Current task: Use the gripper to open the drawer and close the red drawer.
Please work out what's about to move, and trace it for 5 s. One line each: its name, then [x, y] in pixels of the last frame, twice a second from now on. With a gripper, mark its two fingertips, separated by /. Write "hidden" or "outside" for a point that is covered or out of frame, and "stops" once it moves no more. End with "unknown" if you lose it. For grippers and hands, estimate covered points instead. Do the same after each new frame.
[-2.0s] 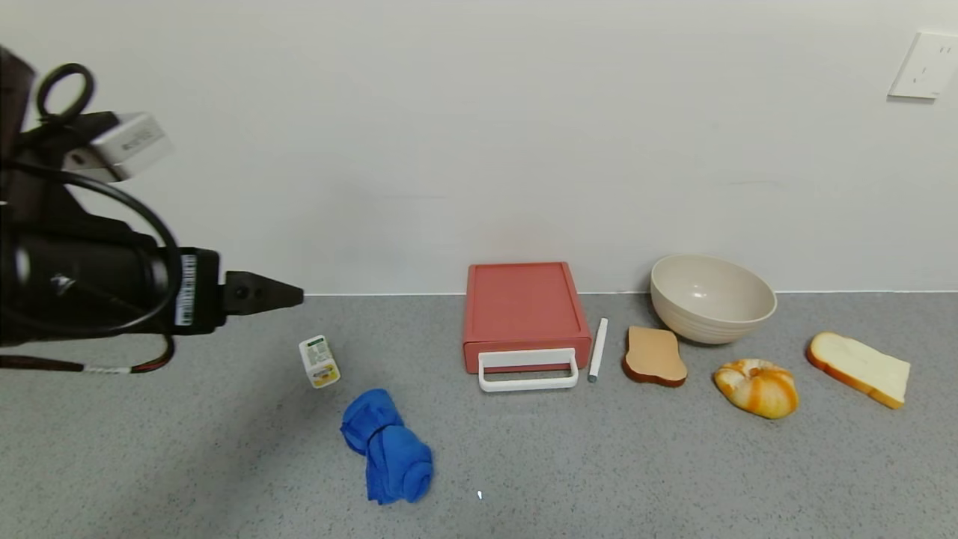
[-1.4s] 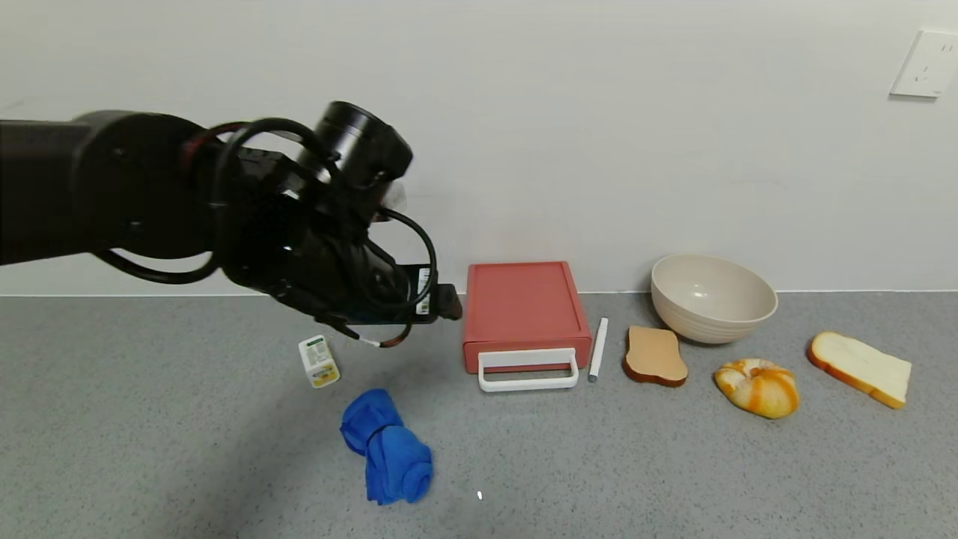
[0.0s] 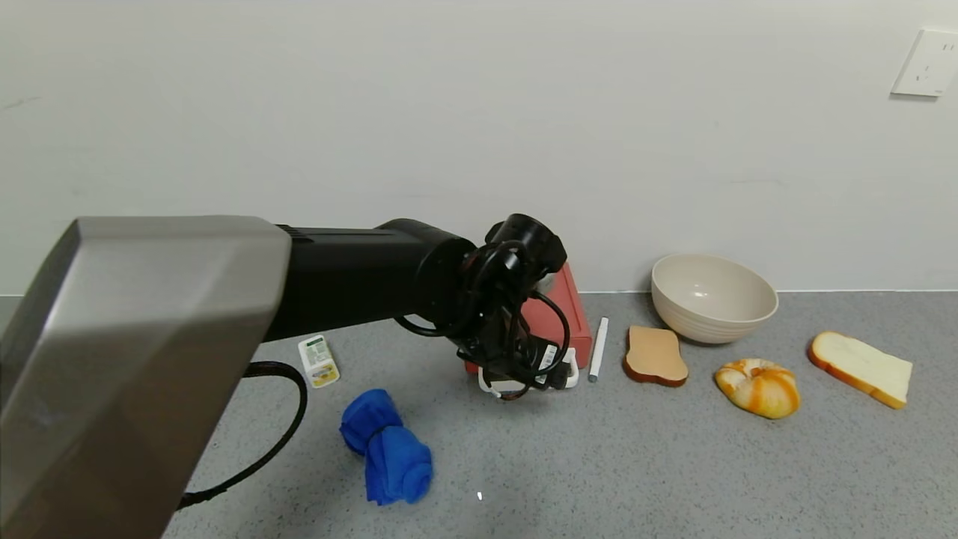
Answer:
red drawer with white handle: [525, 326] [525, 326] [525, 326] [525, 326] [525, 326] [525, 326] [525, 326] [527, 331] [528, 341] [529, 353] [530, 364]
robot's left gripper: [495, 361]/[561, 387] [500, 383]/[563, 411] [507, 374]/[569, 400] [506, 374]/[566, 399] [501, 370]/[560, 394] [501, 374]/[558, 398] [496, 376]/[553, 401] [492, 389]/[551, 413] [489, 404]/[551, 428] [490, 419]/[557, 441] [490, 432]/[558, 454]

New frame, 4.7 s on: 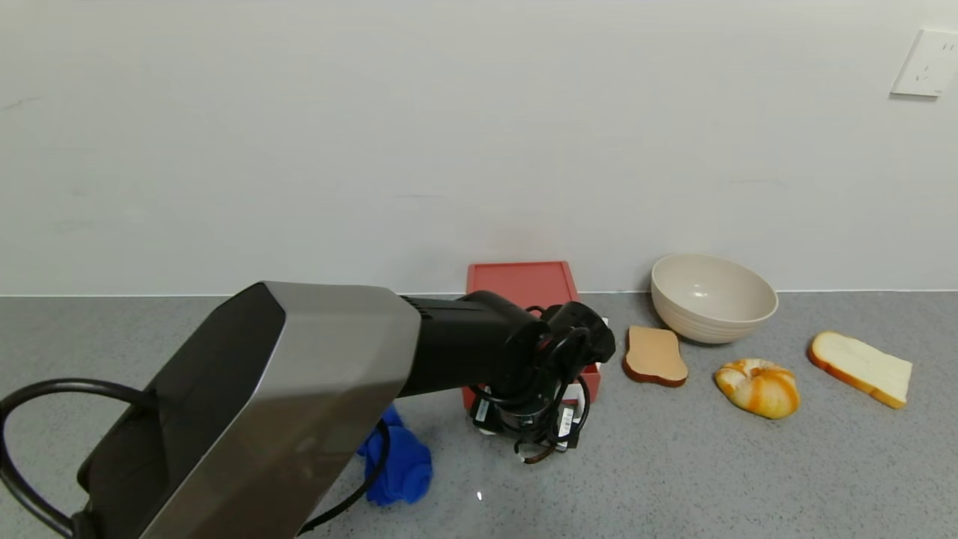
red drawer with white handle: [530, 356] [531, 368] [531, 382] [532, 400] [533, 412] stops
robot's left gripper: [490, 426]/[558, 448] [488, 437]/[558, 459] [484, 456]/[558, 479] [484, 482]/[563, 504] [481, 493]/[562, 516] [478, 509]/[560, 536] [480, 502]/[563, 528] [484, 459]/[572, 500] [456, 361]/[539, 394] [387, 313]/[454, 332] [361, 313]/[426, 329]

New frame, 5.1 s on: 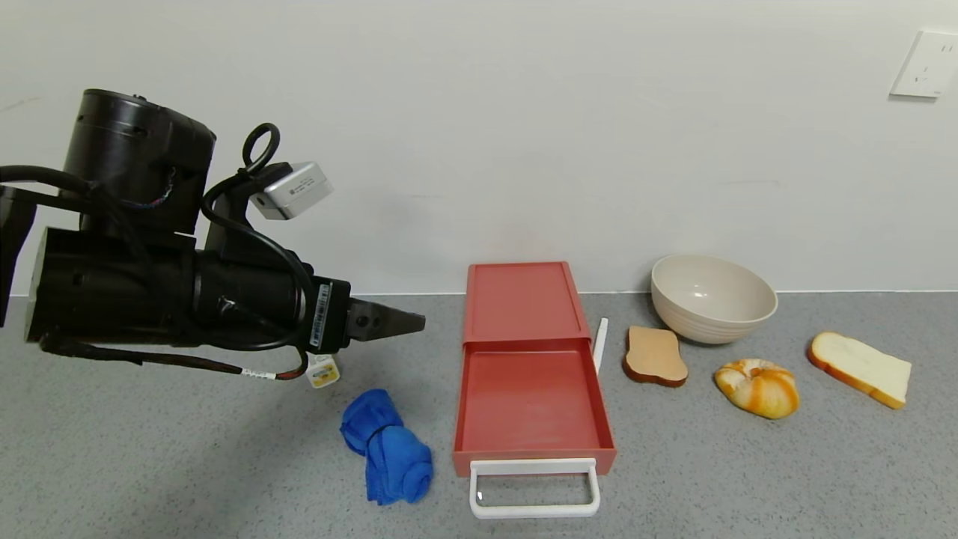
robot's left gripper: [360, 313]/[425, 330] [360, 315]/[426, 331] [357, 348]/[443, 353] [381, 398]/[478, 385] [408, 432]/[504, 427] [434, 457]/[529, 455] [444, 475]/[537, 469] [447, 485]/[537, 473] [461, 501]/[547, 483] [466, 519]/[551, 497] [474, 521]/[557, 499]

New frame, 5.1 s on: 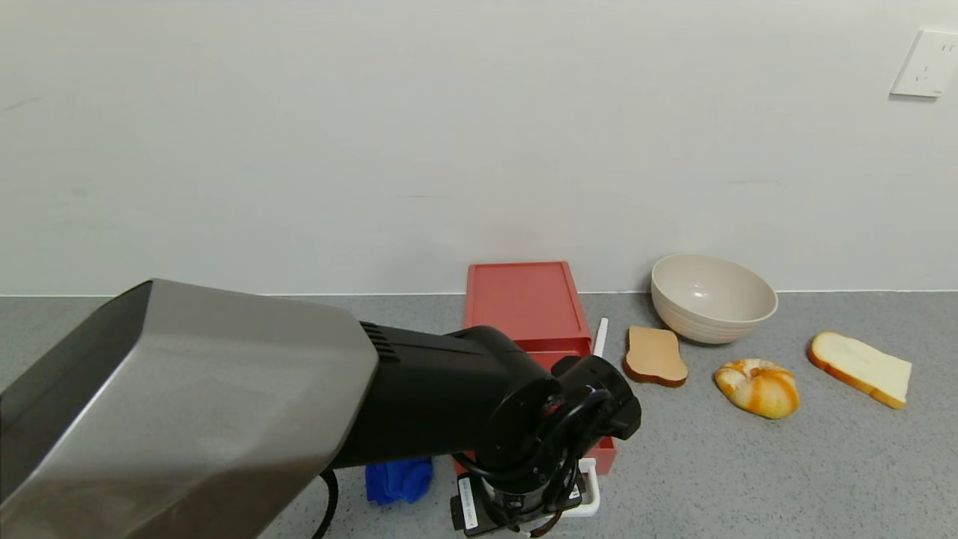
red drawer with white handle: [533, 418] [533, 418] [533, 418] [533, 416] [532, 409] [531, 400] [531, 386] [530, 373] [530, 363] [529, 356] [528, 348]
robot's left gripper: [475, 523]/[557, 501] [480, 527]/[561, 505] [480, 530]/[561, 509] [482, 520]/[561, 498] [481, 506]/[557, 483] [479, 489]/[553, 466] [478, 476]/[551, 452] [477, 455]/[547, 432] [476, 438]/[542, 416] [475, 422]/[540, 399] [470, 413]/[533, 392]

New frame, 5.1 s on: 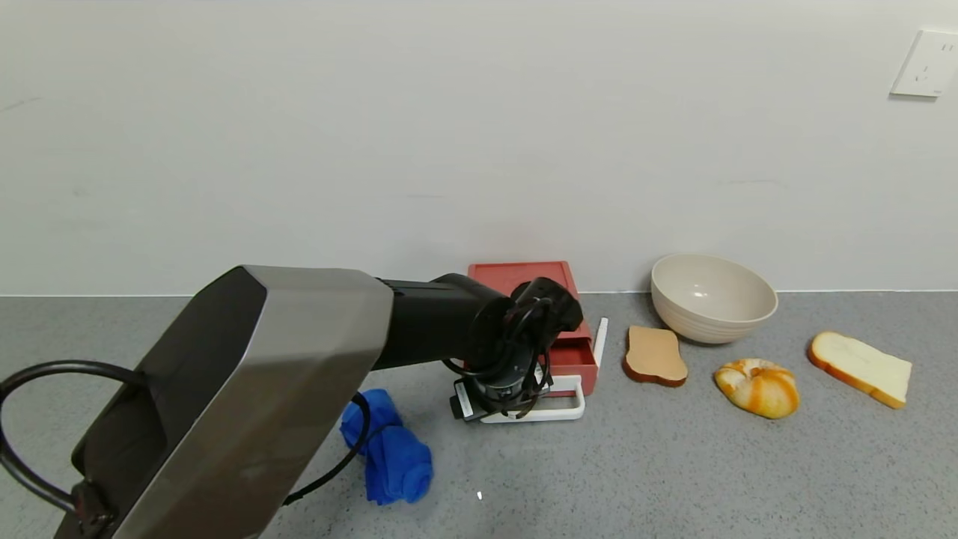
red drawer with white handle: [528, 347] [527, 338] [527, 332] stops
robot's left gripper: [469, 412]/[532, 391] [465, 399]/[526, 378] [464, 385]/[523, 365] [460, 379]/[518, 361] [453, 379]/[513, 362] [427, 366]/[500, 356] [372, 338]/[464, 341] [279, 345]/[376, 366] [63, 402]/[141, 460] outside outside

